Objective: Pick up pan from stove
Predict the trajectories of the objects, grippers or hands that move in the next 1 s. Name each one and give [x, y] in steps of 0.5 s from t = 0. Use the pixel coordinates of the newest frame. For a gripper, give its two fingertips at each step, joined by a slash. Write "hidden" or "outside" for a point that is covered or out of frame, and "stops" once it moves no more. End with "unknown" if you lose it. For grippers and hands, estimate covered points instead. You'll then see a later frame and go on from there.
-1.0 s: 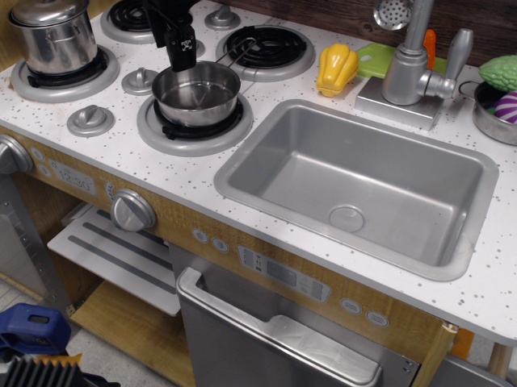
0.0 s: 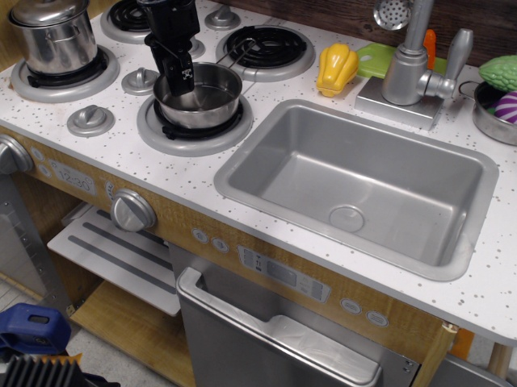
small steel pan with wire handle: [200, 94] [196, 99] [182, 56]
black robot gripper: [183, 94]/[168, 79] [181, 90]/[175, 82] [171, 39]/[167, 33]

